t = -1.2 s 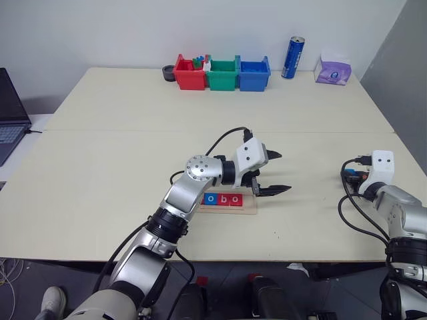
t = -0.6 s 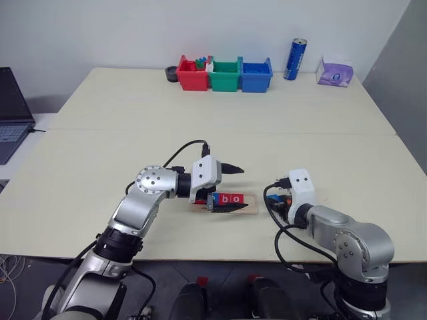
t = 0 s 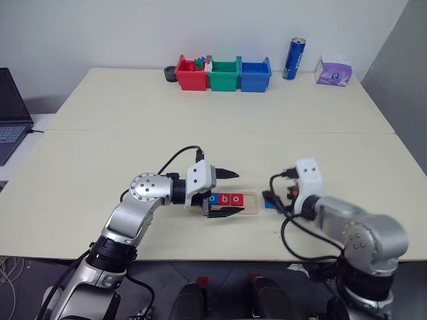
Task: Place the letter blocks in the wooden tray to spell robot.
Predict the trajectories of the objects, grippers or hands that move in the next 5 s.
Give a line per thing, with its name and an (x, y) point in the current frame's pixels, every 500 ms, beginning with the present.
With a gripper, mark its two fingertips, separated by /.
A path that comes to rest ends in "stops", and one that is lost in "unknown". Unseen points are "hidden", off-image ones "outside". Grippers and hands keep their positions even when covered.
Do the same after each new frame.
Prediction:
blue letter t block: (271, 203) (270, 203) (271, 203) (263, 196) (254, 192) (251, 199) (251, 200) (251, 200) stops
left gripper: (240, 176)/(245, 209) (235, 175)/(240, 207) (232, 179)/(237, 213) (219, 176)/(224, 209) (206, 173)/(210, 206) (208, 177)/(210, 210) stops
right gripper: (268, 192)/(263, 196) (280, 184)/(273, 211) (268, 192)/(262, 217) (262, 188)/(256, 206) (254, 185)/(250, 198) (250, 192)/(247, 206) (251, 193)/(249, 207) (257, 190)/(254, 204) (260, 191)/(258, 201) (256, 198)/(255, 201) (252, 195)/(252, 197)

